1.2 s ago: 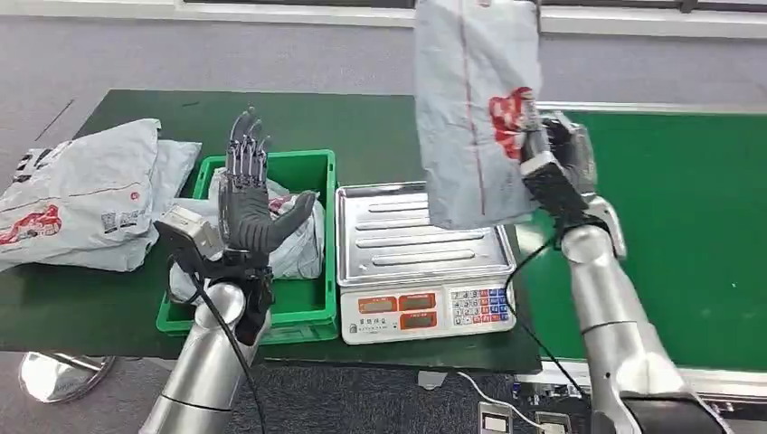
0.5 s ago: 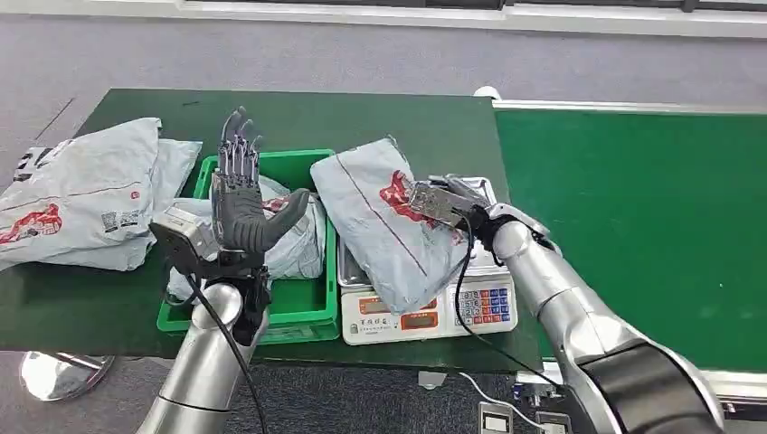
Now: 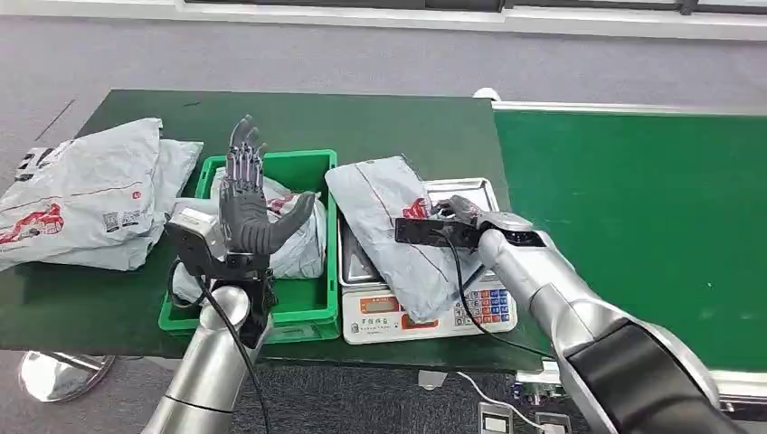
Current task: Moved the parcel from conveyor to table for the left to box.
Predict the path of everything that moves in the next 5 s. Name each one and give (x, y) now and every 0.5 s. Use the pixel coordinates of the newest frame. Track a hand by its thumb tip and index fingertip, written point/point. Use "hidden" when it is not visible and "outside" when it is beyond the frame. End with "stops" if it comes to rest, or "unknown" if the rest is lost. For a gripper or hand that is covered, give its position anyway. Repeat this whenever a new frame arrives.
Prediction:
grey mailer parcel with red print: (397, 235) (393, 239) (395, 243) (395, 243) (395, 243) (395, 243) (395, 243) (395, 243) (395, 243) (401, 246) (407, 271)
left robot hand: (312, 195)/(249, 116) (313, 195)/(252, 117) (311, 194)/(249, 119) (318, 197)/(261, 124) (328, 201)/(277, 129) (369, 233)/(336, 168) (380, 236)/(348, 170) (388, 254)/(366, 187) (392, 260)/(373, 193) (391, 249)/(389, 218) (386, 254)/(382, 233)
right robot hand: (427, 215)/(440, 204) (424, 217)/(435, 204) (420, 213)/(428, 176) (463, 195)/(482, 141) (516, 174)/(550, 106) (570, 203)/(604, 168) (572, 215)/(605, 186) (563, 225)/(586, 205) (561, 227)/(581, 211) stops

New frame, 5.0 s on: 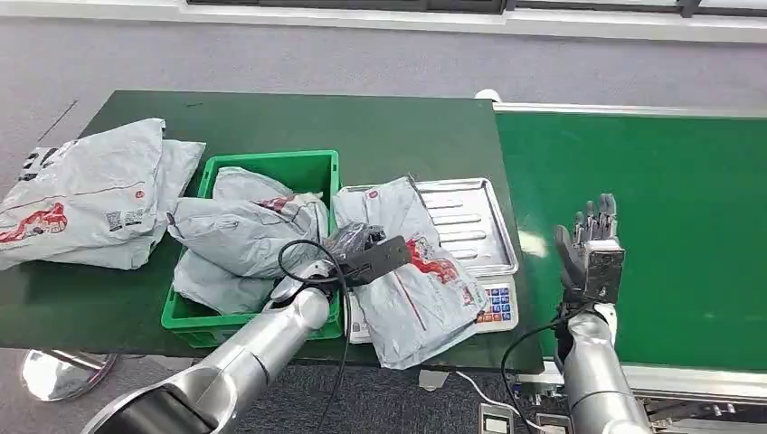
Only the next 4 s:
grey mailer parcel with red print: (407, 271) (410, 274) (390, 253) (274, 176) (222, 180) (253, 207) (264, 210) (283, 210) (291, 211)
left robot hand: (386, 254)/(382, 233) (388, 255)/(384, 234) (353, 229)/(348, 211) (200, 170)/(195, 154) (165, 171)/(166, 155) (240, 192)/(231, 174) (262, 206)/(251, 189) (286, 195)/(272, 183) (256, 158)/(195, 116)
right robot hand: (560, 228)/(579, 213) (561, 229)/(581, 214) (564, 231)/(585, 217) (570, 233)/(592, 221) (573, 235)/(595, 222) (575, 236)/(597, 223) (583, 237)/(605, 224) (588, 239)/(609, 227) (589, 241)/(611, 230)

